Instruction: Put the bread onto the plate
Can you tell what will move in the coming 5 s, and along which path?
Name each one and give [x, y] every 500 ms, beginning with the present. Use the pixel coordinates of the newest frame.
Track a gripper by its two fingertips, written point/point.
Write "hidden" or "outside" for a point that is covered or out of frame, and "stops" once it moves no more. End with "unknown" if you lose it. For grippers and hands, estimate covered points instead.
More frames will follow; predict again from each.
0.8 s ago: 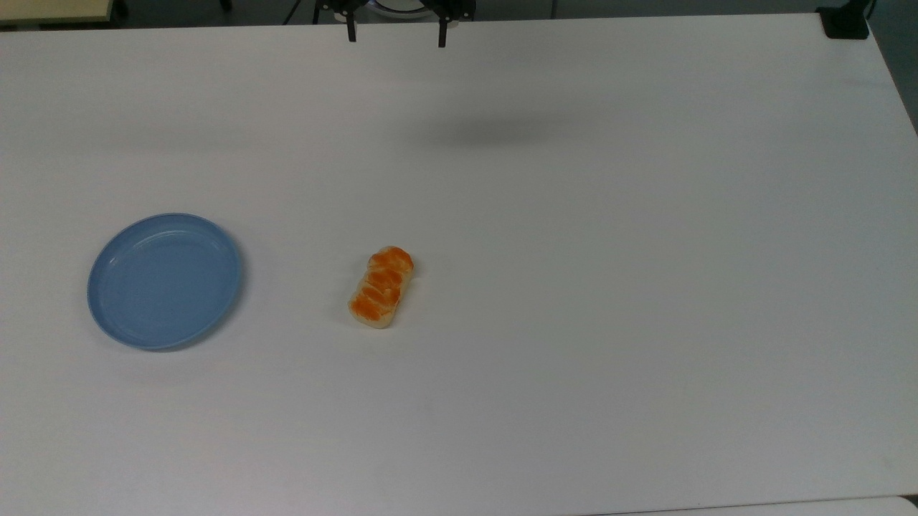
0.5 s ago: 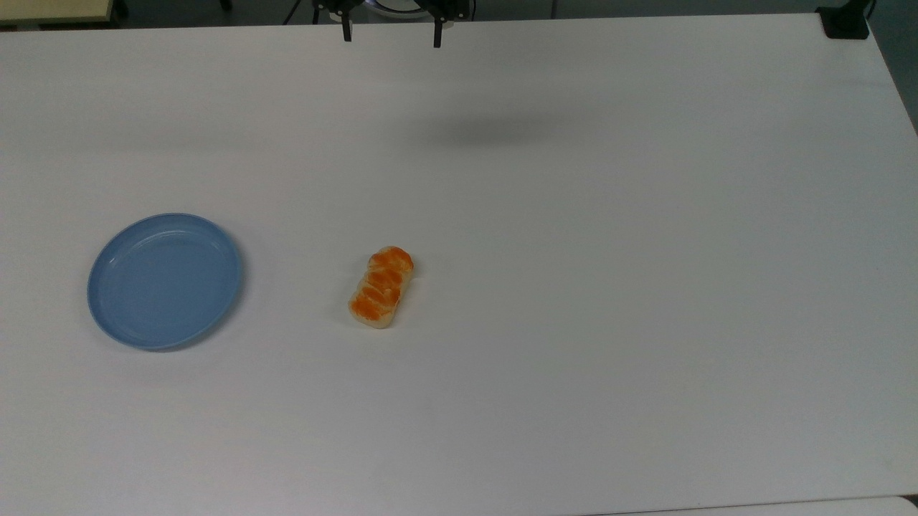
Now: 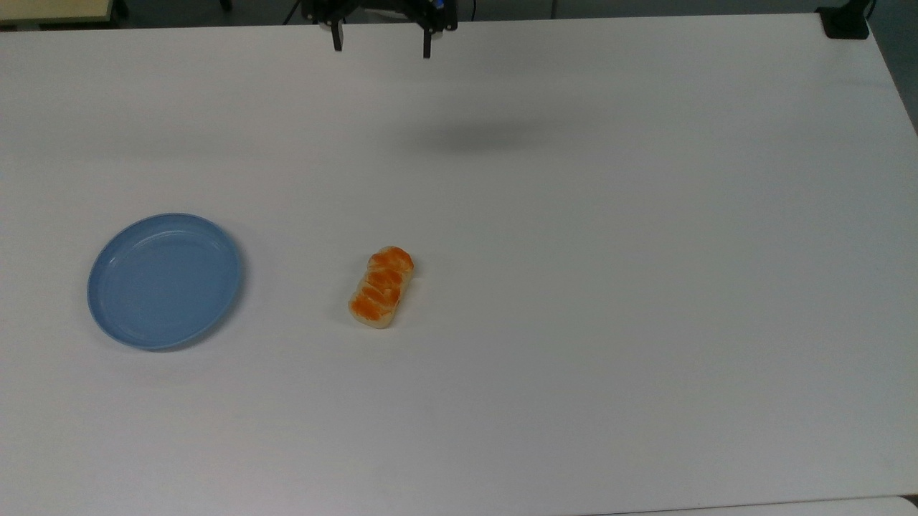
golden bread loaf: [382, 287] [382, 287] [382, 287] [382, 287] [383, 288] [381, 287] [380, 287] [378, 287] [340, 265] [215, 245] [186, 264]
gripper: [341, 45]/[421, 51] [321, 142]/[396, 150] [325, 224]/[391, 237] [333, 250]/[393, 270] [342, 263]/[398, 286] [345, 266]/[400, 291] [347, 268]/[402, 293] [362, 282]/[400, 299] [333, 270]/[354, 275] [214, 245]/[239, 247] [158, 279]/[187, 281]

